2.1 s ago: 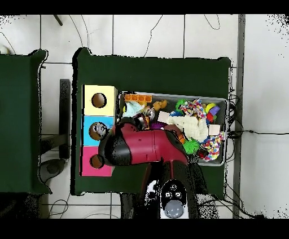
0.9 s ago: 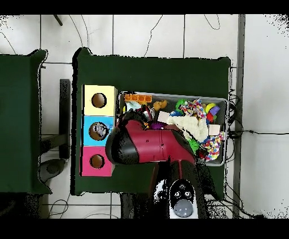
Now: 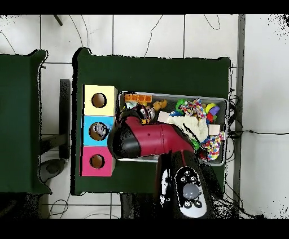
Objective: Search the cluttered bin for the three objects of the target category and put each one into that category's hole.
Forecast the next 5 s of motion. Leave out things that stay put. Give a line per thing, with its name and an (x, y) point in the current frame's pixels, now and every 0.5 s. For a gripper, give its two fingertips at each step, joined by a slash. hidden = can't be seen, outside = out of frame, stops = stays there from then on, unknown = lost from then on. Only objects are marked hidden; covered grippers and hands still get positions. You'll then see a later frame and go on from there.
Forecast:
light blue cloth: (134, 112) (134, 112) (134, 112) (134, 112) (134, 112) (133, 113) (133, 114) (132, 115) (132, 116) (131, 116) (131, 118)
gripper: (132, 107)/(141, 104) (127, 107)/(136, 104) (126, 107)/(135, 104) (125, 110)/(134, 106) (125, 114)/(134, 110) (125, 121)/(134, 117) (120, 122)/(129, 118) (118, 124)/(127, 120) (116, 126)/(125, 121) (116, 127)/(125, 122) (114, 127)/(122, 122)

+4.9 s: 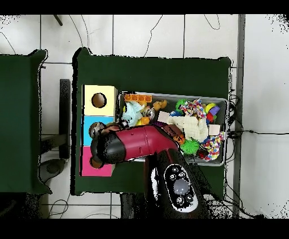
gripper: (114, 127)/(123, 122) (113, 127)/(122, 123) (115, 130)/(124, 125) (130, 130)/(139, 125) (138, 134)/(147, 130) (138, 129)/(147, 125) (138, 132)/(146, 129) (141, 144)/(149, 140) (151, 148)/(159, 144) (173, 147)/(182, 144) (191, 154)/(200, 152)

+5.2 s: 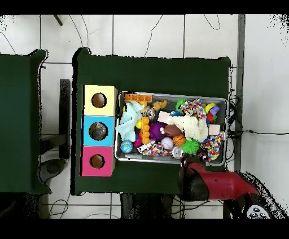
green spiky ball: (191, 147) (191, 147) (191, 147) (191, 147) (191, 147) (191, 147) (191, 147) (191, 146) (188, 145) (187, 144) (184, 140)
gripper: (191, 153)/(200, 151) (181, 145)/(189, 141) (177, 146)/(185, 142) (183, 153)/(191, 149) (198, 157)/(206, 155) (200, 155)/(208, 152) (201, 153)/(209, 150) (196, 148)/(200, 146) (193, 145)/(193, 145) (194, 144)/(194, 144) (188, 134)/(188, 134)

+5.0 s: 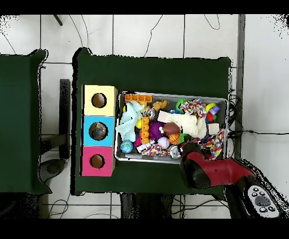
cream cloth: (188, 124) (185, 118) (185, 112) (185, 111) (185, 113) stops
green spiky ball: (184, 140) (176, 129) (170, 121) (169, 121) (170, 127) (171, 134) stops
brown toy football: (171, 128) (168, 124) (160, 115) (158, 114) (160, 115) (166, 119) stops
gripper: (189, 136)/(189, 136) (180, 123)/(180, 123) (177, 116)/(177, 116) (175, 118)/(175, 118) (173, 130)/(173, 130) (175, 146)/(175, 146) (173, 145)/(173, 145) (166, 147)/(166, 147) (167, 146)/(169, 145) (167, 150)/(175, 145) (166, 147)/(174, 144)

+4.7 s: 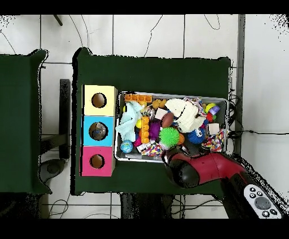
orange building block: (145, 130) (145, 130) (145, 130) (145, 130) (145, 130) (145, 130) (145, 130) (145, 130) (151, 128) (153, 123) (152, 120)
gripper: (168, 150)/(175, 145) (165, 146)/(173, 143) (161, 145)/(169, 142) (150, 143)/(158, 140) (136, 148)/(144, 145) (128, 134)/(136, 130) (122, 136)/(130, 132) (132, 139)/(140, 136) (143, 136)/(151, 133) (150, 130)/(158, 127) (145, 127)/(153, 125)

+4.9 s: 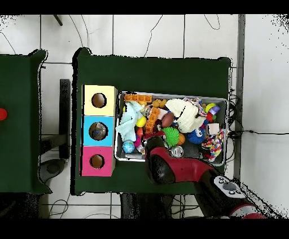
orange building block: (152, 120) (149, 121) (149, 120) (148, 119) (145, 117) (144, 117) (144, 118) (144, 118) (145, 118) (145, 118) (149, 117)
gripper: (147, 127)/(155, 125) (142, 128)/(151, 126) (142, 127)/(150, 125) (141, 126)/(149, 124) (143, 123)/(143, 123) (133, 123)/(133, 123) (135, 132)/(135, 132) (132, 140)/(137, 137) (130, 140)/(138, 136) (134, 131)/(142, 128) (130, 122)/(138, 119)

